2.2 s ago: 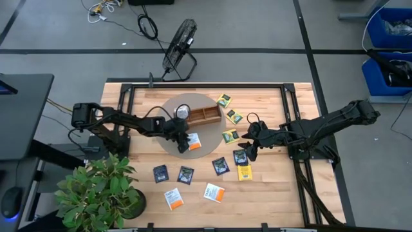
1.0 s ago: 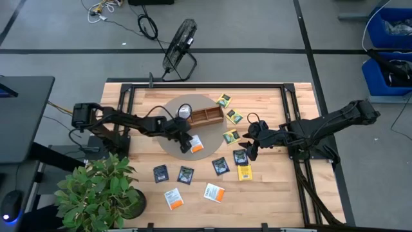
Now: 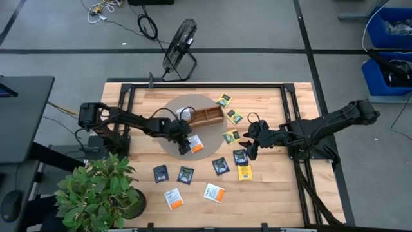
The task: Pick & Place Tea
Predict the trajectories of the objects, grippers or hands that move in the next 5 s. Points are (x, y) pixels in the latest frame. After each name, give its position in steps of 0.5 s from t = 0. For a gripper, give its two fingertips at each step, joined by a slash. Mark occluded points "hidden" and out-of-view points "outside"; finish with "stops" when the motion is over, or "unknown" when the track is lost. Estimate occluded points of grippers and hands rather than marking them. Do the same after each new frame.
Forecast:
robot's left gripper: (188, 138)/(191, 144) (189, 139)/(190, 142) (190, 140)/(190, 140) (197, 143)/(197, 143) (196, 139)/(197, 145) (200, 137)/(200, 145) (198, 137)/(197, 144) (199, 137)/(197, 144) (199, 136)/(198, 144) (196, 141)/(195, 146) (198, 142)/(198, 143)

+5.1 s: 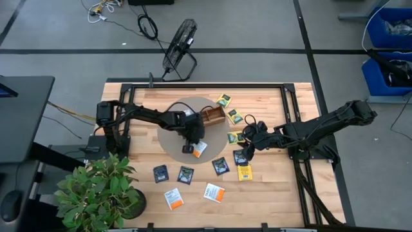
white and orange tea bag: (198, 148) (198, 139) (198, 129) (201, 121) (189, 119) (185, 119) stops
robot's left gripper: (199, 142)/(199, 142) (205, 135)/(205, 135) (198, 127)/(198, 127) (203, 118)/(203, 118) (183, 116)/(183, 116) (182, 114)/(182, 114) (183, 116)/(183, 117) (182, 118)/(182, 118) (182, 118)/(183, 119) (182, 114)/(186, 119) (195, 119)/(198, 126)
robot's right gripper: (237, 143)/(242, 136) (237, 140)/(242, 132) (241, 133)/(246, 126) stops

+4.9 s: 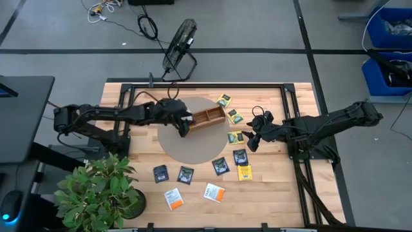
robot's left gripper: (193, 115)/(196, 122) (198, 135)/(200, 142) (204, 154)/(204, 161) (214, 173)/(213, 181) (210, 180)/(209, 188) (211, 181)/(209, 189) (209, 183)/(208, 188) (208, 184)/(208, 184) (209, 185)/(209, 185) (208, 180)/(205, 190) (207, 180)/(204, 187)
robot's right gripper: (242, 132)/(247, 124) (242, 132)/(246, 124) (241, 132)/(246, 125) (242, 133)/(246, 126) (242, 133)/(246, 126) (241, 142)/(245, 135) (243, 144)/(247, 137) stops

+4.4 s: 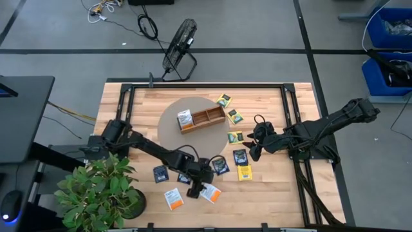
white and orange tea bag: (210, 193) (212, 189) (213, 184) (205, 168) (197, 153) (188, 131) (185, 121) stops
robot's left gripper: (209, 181)/(206, 189) (207, 179)/(204, 188) (207, 182)/(207, 182) (203, 167)/(203, 167) (193, 148)/(193, 148) (187, 122)/(187, 122) (183, 109)/(183, 109) (184, 116)/(184, 117) (183, 114)/(183, 114) (186, 117)/(186, 118) (187, 116)/(185, 118)

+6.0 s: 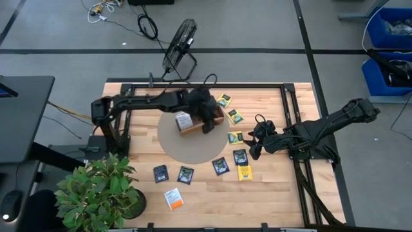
robot's left gripper: (217, 118)/(219, 125) (230, 128)/(231, 135) (230, 132)/(231, 138) (208, 162)/(208, 168) (196, 172)/(197, 178) (183, 186)/(184, 193) (172, 186)/(173, 193) (173, 188)/(172, 196) (176, 187)/(175, 194) (175, 188)/(175, 190) (175, 184)/(175, 184)

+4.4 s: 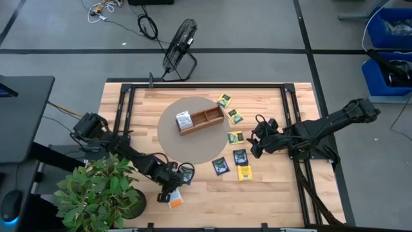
white and orange tea bag: (174, 198) (175, 193) (179, 188) (181, 179) (184, 171) (186, 154) (189, 135) (187, 125) (185, 121) stops
robot's left gripper: (176, 187)/(175, 191) (175, 186)/(175, 186) (181, 180)/(181, 180) (180, 179)/(180, 179) (184, 167)/(184, 167) (187, 153)/(187, 153) (188, 130)/(188, 130) (185, 113)/(185, 113) (185, 117)/(185, 117) (185, 116)/(185, 116) (190, 115)/(190, 115)

